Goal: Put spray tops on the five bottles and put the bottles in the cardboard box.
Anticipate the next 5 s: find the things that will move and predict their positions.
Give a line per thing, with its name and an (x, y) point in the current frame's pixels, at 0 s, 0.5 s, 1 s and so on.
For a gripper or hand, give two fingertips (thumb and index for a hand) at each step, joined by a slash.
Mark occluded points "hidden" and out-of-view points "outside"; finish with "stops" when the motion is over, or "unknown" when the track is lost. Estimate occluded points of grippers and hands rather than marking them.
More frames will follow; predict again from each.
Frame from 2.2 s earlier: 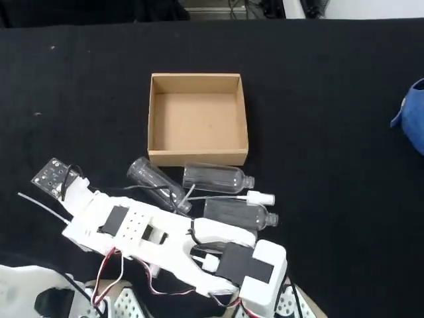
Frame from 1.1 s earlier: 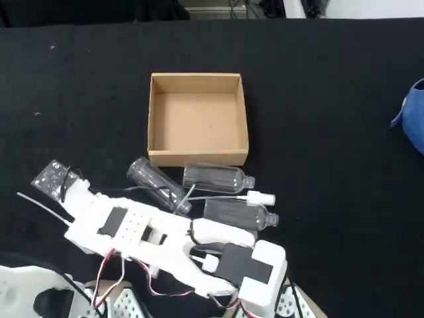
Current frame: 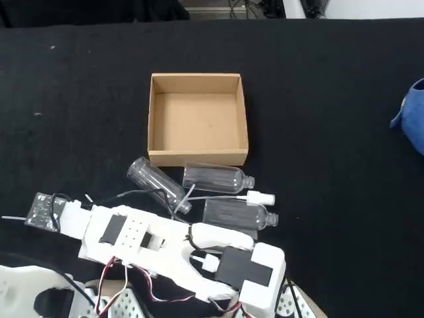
white spray top with tube: (61, 225) (61, 226) (72, 219) (82, 207) (92, 192) (101, 176) (119, 161) (252, 118) (361, 147) (359, 151) (358, 155)
clear plastic bottle: hidden hidden hidden hidden hidden hidden hidden (44, 180) (78, 180) (79, 182) (81, 184)
left gripper: outside outside outside outside outside outside outside (32, 158)/(60, 149) (64, 160)/(90, 149) (65, 163)/(92, 152) (67, 166)/(93, 155)
right gripper: (87, 221)/(85, 236) (87, 221)/(85, 237) (99, 217)/(95, 232) (109, 207)/(103, 223) (118, 195)/(111, 210) (127, 182)/(118, 197) (148, 176)/(135, 189) (273, 143)/(254, 149) (363, 167)/(347, 162) (358, 171)/(344, 163) (354, 174)/(341, 165)

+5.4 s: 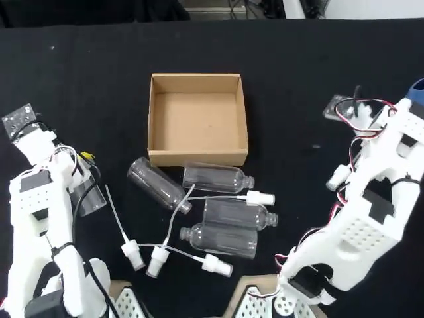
white spray top with tube: (356, 158) (357, 162) (357, 165) (358, 168) (359, 172) (359, 175) (357, 168) (352, 143) (288, 130) (207, 127) (202, 135)
clear plastic bottle: (83, 186) (83, 186) (83, 186) (83, 186) (83, 186) (83, 186) (84, 187) (86, 188) (65, 200) (33, 222) (29, 228)
left gripper: (69, 168)/(95, 157) (69, 168)/(95, 157) (69, 168)/(95, 157) (69, 168)/(95, 157) (69, 168)/(95, 157) (69, 168)/(95, 157) (70, 169)/(96, 158) (73, 170)/(99, 159) (52, 182)/(79, 172) (20, 206)/(46, 195) (17, 212)/(44, 202)
right gripper: (350, 177)/(339, 166) (347, 180)/(338, 168) (345, 182)/(337, 169) (343, 183)/(337, 169) (341, 178)/(341, 165) (339, 173)/(346, 160) (338, 156)/(350, 146) (338, 121)/(355, 118) (273, 110)/(293, 106) (188, 115)/(209, 108) (183, 124)/(204, 116)

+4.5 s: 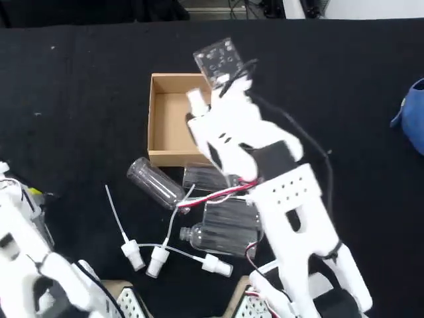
white spray top with tube: (207, 127) (202, 135) (197, 143) (197, 143) (197, 143) (198, 148) (199, 146) (200, 135) (201, 124) (203, 96) (205, 64)
clear plastic bottle: (33, 222) (29, 228) (25, 233) (23, 237) (16, 240) (31, 214) (42, 194) (45, 184) (48, 174) (73, 153) (103, 130)
left gripper: (20, 206)/(46, 195) (17, 212)/(44, 202) (13, 217)/(41, 209) (17, 222)/(46, 214) (9, 227)/(37, 219) (17, 195)/(45, 187) (23, 170)/(52, 163) (27, 157)/(56, 152) (30, 144)/(60, 140) (51, 127)/(87, 124) (78, 108)/(121, 107)
right gripper: (188, 115)/(209, 108) (183, 124)/(204, 116) (178, 133)/(198, 124) (178, 132)/(198, 124) (178, 132)/(198, 124) (179, 134)/(199, 127) (180, 131)/(201, 124) (182, 119)/(204, 112) (184, 108)/(207, 100) (187, 78)/(215, 71) (191, 43)/(225, 38)

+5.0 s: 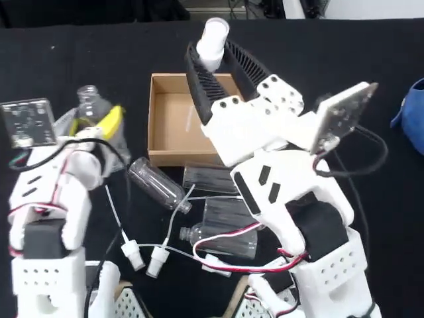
white spray top with tube: (205, 64) (206, 54) (207, 45) (208, 37) (208, 37) (208, 37) (208, 37) (208, 37) (193, 42) (175, 49) (171, 61)
clear plastic bottle: (103, 130) (124, 131) (146, 133) (163, 134) (163, 134) (163, 134) (163, 134) (172, 132) (176, 136) (178, 142) (179, 145)
left gripper: (78, 108)/(121, 107) (102, 109)/(143, 111) (127, 110)/(166, 116) (146, 111)/(184, 119) (146, 111)/(184, 119) (146, 111)/(184, 119) (146, 111)/(184, 119) (154, 109)/(192, 118) (160, 113)/(196, 124) (164, 120)/(198, 133) (166, 123)/(199, 136)
right gripper: (191, 43)/(225, 38) (193, 32)/(229, 29) (195, 21)/(233, 20) (196, 13)/(236, 13) (196, 13)/(236, 13) (196, 13)/(236, 13) (196, 13)/(236, 13) (195, 13)/(234, 10) (177, 21)/(212, 16) (155, 31)/(185, 25) (151, 45)/(179, 37)

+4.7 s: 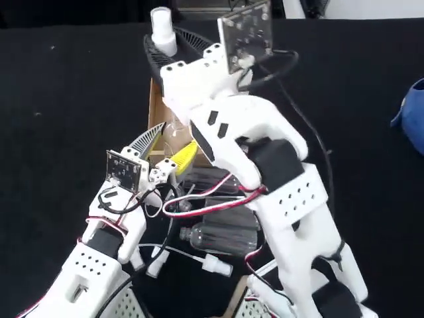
white spray top with tube: (168, 52) (173, 66) (178, 81) (184, 96) (178, 126) (177, 126) (140, 95) (145, 70) (150, 59) (153, 59) (155, 59)
clear plastic bottle: (179, 144) (178, 145) (178, 145) (178, 146) (177, 148) (179, 146) (146, 119) (150, 96) (154, 83) (158, 80) (161, 81)
left gripper: (166, 123)/(199, 136) (166, 123)/(199, 136) (166, 123)/(199, 137) (167, 123)/(199, 137) (162, 125)/(196, 138) (166, 123)/(200, 135) (126, 91)/(166, 97) (130, 72)/(168, 78) (136, 62)/(170, 67) (140, 59)/(174, 63) (144, 63)/(176, 65)
right gripper: (146, 35)/(174, 28) (154, 52)/(182, 44) (162, 70)/(189, 60) (170, 87)/(196, 76) (158, 100)/(179, 87) (246, 85)/(260, 77) (263, 122)/(270, 119) stops

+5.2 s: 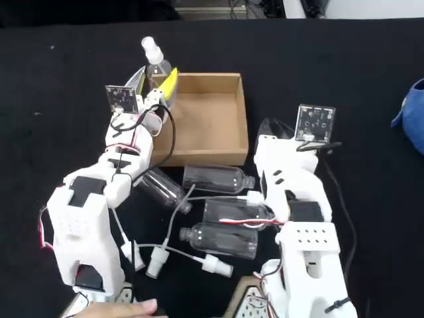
white spray top with tube: (156, 62) (158, 66) (158, 70) (156, 71) (160, 72) stops
left gripper: (145, 66)/(176, 68) (146, 66)/(178, 70) (146, 69)/(178, 72) (145, 71)/(176, 74) (146, 71)/(186, 77) (145, 71)/(184, 76) (142, 66)/(182, 72) (137, 70)/(180, 75) (129, 89)/(174, 95) (117, 132)/(159, 137) (109, 158)/(150, 162)
human hand: (155, 304)/(166, 317) (149, 306)/(158, 316) (152, 307)/(159, 317) (152, 311)/(158, 317) (150, 309)/(157, 317) (145, 309)/(153, 317) outside outside outside outside outside

